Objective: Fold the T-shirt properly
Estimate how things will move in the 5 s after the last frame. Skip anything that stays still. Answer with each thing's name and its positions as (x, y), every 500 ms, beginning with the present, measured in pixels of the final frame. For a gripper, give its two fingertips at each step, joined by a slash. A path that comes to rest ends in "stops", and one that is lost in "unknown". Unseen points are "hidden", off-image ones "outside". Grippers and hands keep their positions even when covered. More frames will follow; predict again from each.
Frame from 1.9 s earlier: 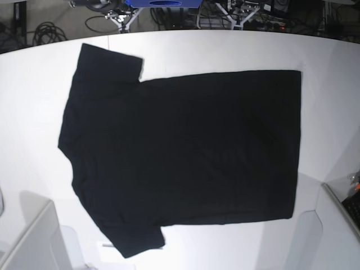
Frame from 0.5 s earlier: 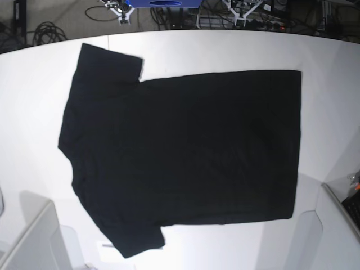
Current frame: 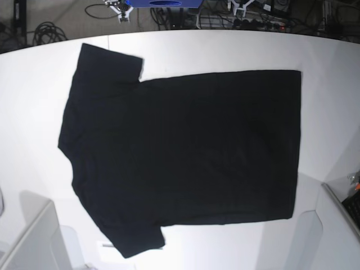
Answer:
robot's left gripper: outside outside (268, 7)/(268, 7) (301, 37)/(301, 37) (311, 52)/(300, 55) (310, 52)/(299, 54) (325, 67)/(313, 73) (316, 69)/(303, 74) (304, 79)/(291, 83) (296, 84)/(286, 88) (295, 79)/(295, 80)
robot's right gripper: (128, 1)/(128, 1) outside (85, 11)/(85, 11) (68, 62)/(68, 62) (89, 90)/(78, 83) (70, 84)/(59, 76) (82, 84)/(72, 77) (79, 77)/(79, 77) (79, 77)/(79, 77) (80, 76)/(80, 76) (81, 71)/(81, 70)

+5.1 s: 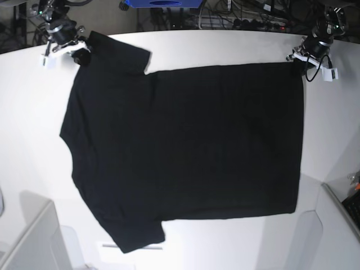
black T-shirt: (179, 142) (182, 132) (183, 134) (187, 152) (190, 158) (190, 160) stops
robot's left gripper: (295, 76)/(295, 76) (302, 66)/(301, 66) (305, 79)/(304, 79) (308, 98)/(308, 98) (313, 111)/(312, 111) (304, 126)/(304, 127) (308, 129)/(308, 130) (310, 137)/(310, 137) (310, 136)/(310, 137) (314, 134)/(309, 137) (339, 99)/(320, 113)
robot's right gripper: (81, 67)/(81, 67) (82, 66)/(81, 66) (80, 98)/(80, 98) (79, 126)/(79, 126) (89, 150)/(88, 150) (89, 159)/(89, 159) (91, 172)/(91, 171) (90, 171)/(90, 171) (97, 172)/(96, 172) (90, 169)/(83, 161) (74, 133)/(65, 124)

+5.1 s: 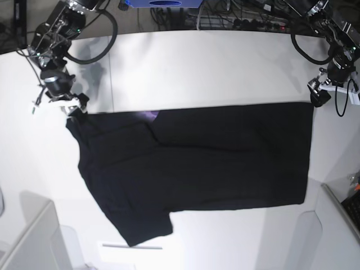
black T-shirt: (190, 163) (190, 163) (190, 163) (190, 162) (190, 150) (190, 129) (188, 116) (187, 109) (187, 105) (187, 102) (187, 102)
robot's left gripper: (334, 92)/(315, 106) (325, 90)/(308, 103) (318, 105)/(302, 118) (298, 115)/(298, 116) (303, 102)/(302, 103) (306, 81)/(306, 81) (306, 70)/(305, 70) (303, 59)/(302, 59) (303, 52)/(302, 52) (303, 50)/(302, 50) (311, 48)/(304, 51)
robot's right gripper: (76, 126)/(68, 116) (77, 127)/(71, 116) (78, 130)/(72, 119) (76, 130)/(71, 121) (69, 112)/(69, 111) (64, 92)/(64, 91) (66, 70)/(66, 69) (64, 63)/(64, 62) (65, 60)/(64, 60) (65, 58)/(64, 58) (67, 63)/(61, 54)

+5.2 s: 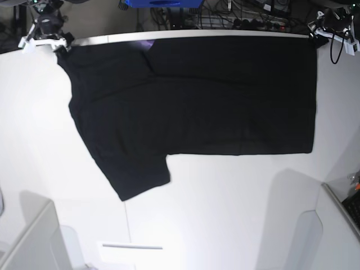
robot's left gripper: (329, 39)/(314, 46) (358, 67)/(349, 71) (352, 84)/(351, 84) (354, 87)/(354, 87) (354, 84)/(351, 85) (351, 89)/(348, 91) (352, 123)/(335, 131) (337, 148)/(319, 155) (322, 156)/(303, 161) (315, 156)/(296, 162) (304, 156)/(304, 156)
robot's right gripper: (59, 60)/(53, 52) (36, 100)/(29, 92) (81, 167)/(72, 160) (95, 182)/(82, 174) (110, 179)/(96, 174) (108, 176)/(105, 175) stops

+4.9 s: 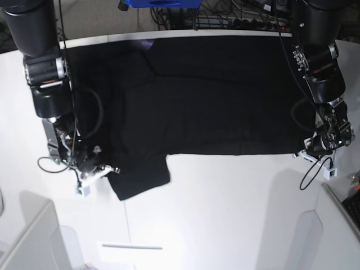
black T-shirt: (187, 102) (187, 101) (185, 100) (185, 93) (186, 85) (184, 80) (183, 77) (185, 75) stops
robot's left gripper: (304, 156)/(304, 156) (303, 149)/(302, 149) (302, 143)/(301, 143) (321, 137)/(321, 137) (321, 124)/(320, 124) (318, 109)/(317, 109) (317, 107)/(317, 107) (321, 100)/(320, 100) (320, 93)/(319, 93) (319, 83)/(318, 83) (318, 81)/(317, 81)
robot's right gripper: (106, 174)/(106, 174) (98, 176)/(97, 176) (96, 177)/(95, 177) (85, 162)/(84, 162) (71, 151)/(71, 151) (70, 130)/(69, 130) (66, 113)/(65, 113) (60, 105)/(60, 105) (61, 90)/(61, 90) (61, 87)/(61, 87) (67, 80)/(64, 78)

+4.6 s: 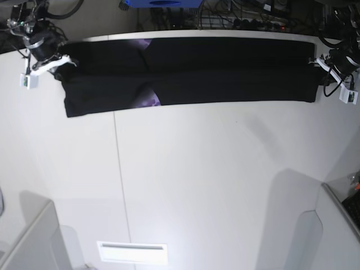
black T-shirt: (186, 73) (187, 73) (187, 73) (187, 73) (186, 73) (187, 73) (184, 92) stops
robot's left gripper: (319, 83)/(318, 83) (321, 81)/(315, 80) (329, 83)/(309, 79) (307, 79)/(307, 79) (299, 77)/(298, 77) (301, 82)/(301, 82) (298, 88)/(298, 88) (313, 97)/(313, 97) (327, 94)/(312, 95) (314, 93)/(294, 94) (300, 95)/(298, 95)
robot's right gripper: (62, 83)/(62, 83) (69, 81)/(62, 78) (48, 77)/(39, 70) (66, 91)/(65, 91) (66, 85)/(65, 85) (83, 90)/(83, 90) (82, 108)/(81, 108) (76, 109)/(76, 109) (77, 113)/(77, 113) (78, 111)/(78, 111) (78, 108)/(78, 108)

